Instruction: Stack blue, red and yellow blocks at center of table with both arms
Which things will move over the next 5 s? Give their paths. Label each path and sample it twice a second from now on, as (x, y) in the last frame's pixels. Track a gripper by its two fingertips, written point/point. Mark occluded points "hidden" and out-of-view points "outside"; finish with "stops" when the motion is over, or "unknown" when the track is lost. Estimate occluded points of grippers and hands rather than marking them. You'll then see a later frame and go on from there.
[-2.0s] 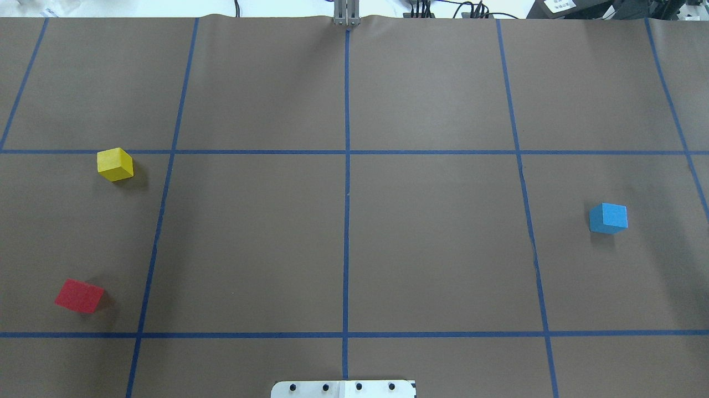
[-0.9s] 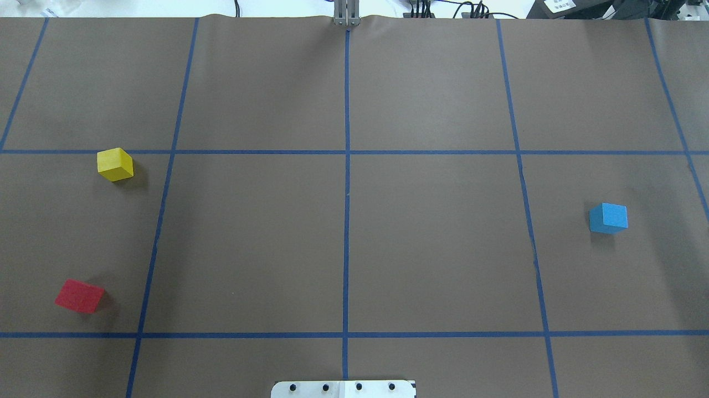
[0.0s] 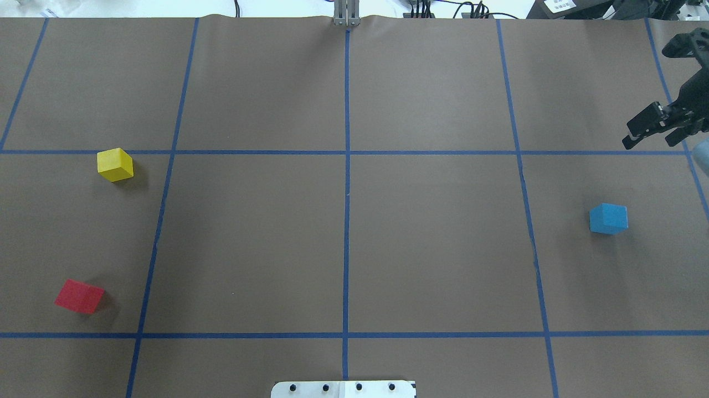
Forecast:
blue block: (608, 218) (608, 218) (608, 218) (607, 217) (602, 216) (556, 192) (454, 157) (390, 150) (359, 168) (345, 179) (341, 185)
robot's right gripper: (629, 145)/(670, 143) (604, 183)/(644, 176) (592, 207)/(631, 198) (594, 216)/(631, 209) (594, 220)/(616, 216) (566, 182)/(590, 180) (449, 136)/(474, 134) (368, 156)/(391, 156) (343, 169)/(366, 169) (336, 179)/(359, 179) (332, 182)/(358, 182)

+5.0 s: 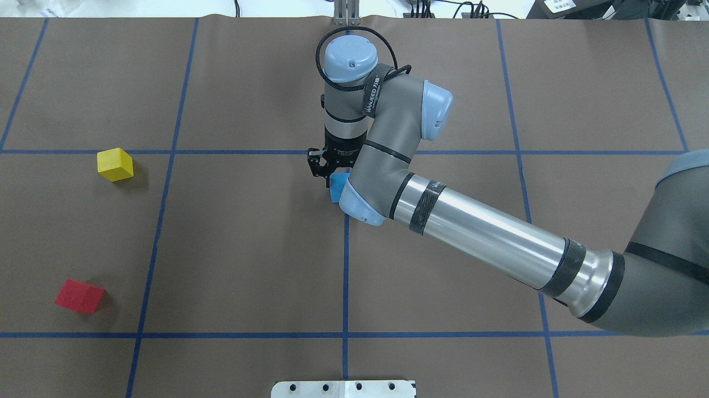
robot's left gripper: outside outside outside outside/(4, 189) (29, 247)/(79, 237) (54, 268)/(101, 273) (51, 273)/(98, 283) (48, 275)/(93, 285) (51, 275)/(95, 286) (53, 278)/(97, 289) (58, 284)/(99, 294)
robot's right gripper: (333, 182)/(358, 182) (323, 157)/(365, 158) (412, 106)/(455, 107) (519, 106)/(561, 98) (549, 119)/(590, 109) (550, 122)/(591, 113) (548, 125)/(589, 115) stops

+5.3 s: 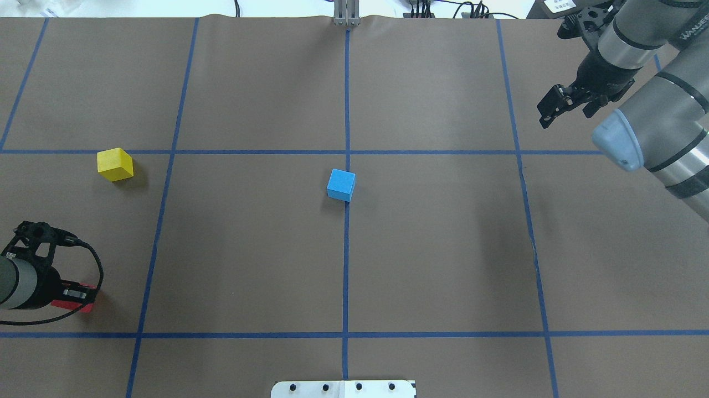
red block: (75, 297) (107, 290) (188, 262) (298, 218) (329, 199) (333, 184) (331, 172) (331, 166) (332, 166) (336, 168) (339, 171)
robot's left gripper: (66, 287)/(95, 294) (77, 294)/(102, 300) (185, 250)/(213, 252) (295, 209)/(322, 209) (323, 189)/(348, 192) (325, 177)/(349, 181) (323, 164)/(347, 169) (324, 159)/(347, 163) (324, 159)/(347, 163) (328, 161)/(351, 165) (332, 168)/(355, 171)

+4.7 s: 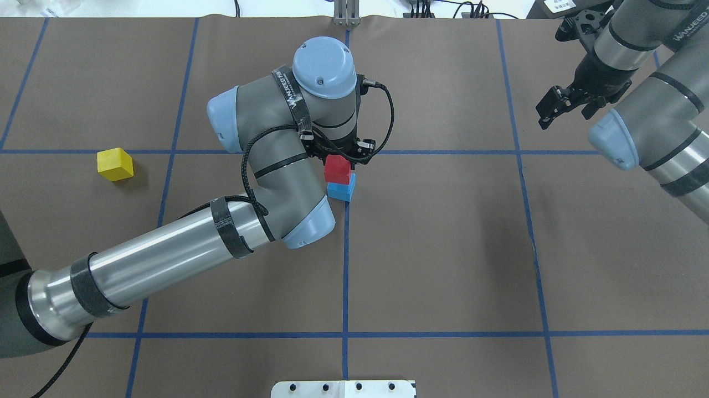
robot's left gripper: (330, 165)/(354, 168) (332, 169)/(355, 172) (326, 168)/(359, 172) (314, 153)/(358, 157) (194, 163)/(245, 165) (78, 152)/(132, 149) (69, 153)/(117, 147) (84, 149)/(129, 142) (91, 148)/(134, 142) (95, 148)/(136, 142) (98, 156)/(139, 150)

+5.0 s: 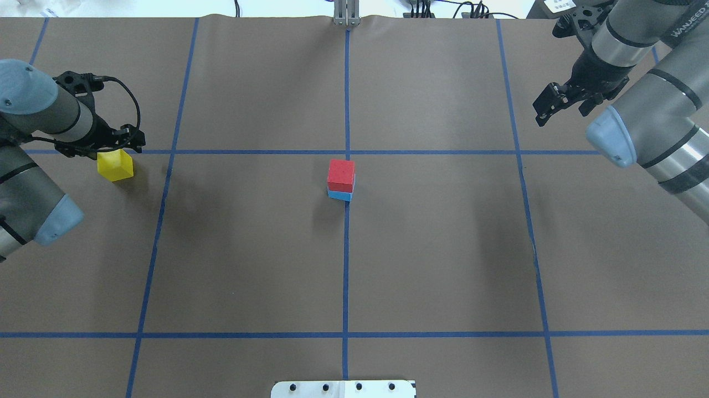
yellow block: (115, 165) (115, 165) (123, 163) (188, 151) (254, 138) (314, 130) (336, 152) (339, 160) (340, 165) stops
robot's left gripper: (98, 156)/(139, 150) (96, 160)/(137, 155) (103, 162)/(132, 158) (109, 158)/(136, 155) (184, 123)/(215, 122) (301, 125)/(331, 127) (323, 146)/(350, 149) (328, 154)/(354, 157) (328, 159)/(353, 162) (325, 157)/(356, 161) (317, 152)/(362, 157)

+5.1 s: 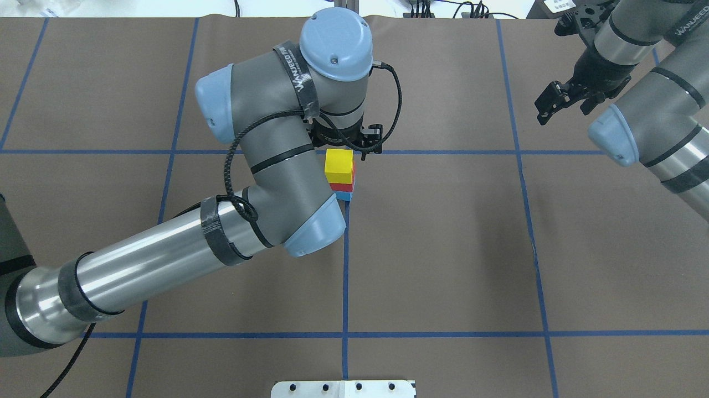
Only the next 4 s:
robot's left gripper: (308, 150)/(355, 155) (162, 170)/(210, 178) outside/(1, 163) outside outside outside outside outside outside
robot's right gripper: (543, 120)/(583, 111) (570, 104)/(610, 95) (597, 101)/(640, 93) (649, 97)/(695, 93) (698, 112)/outside stops

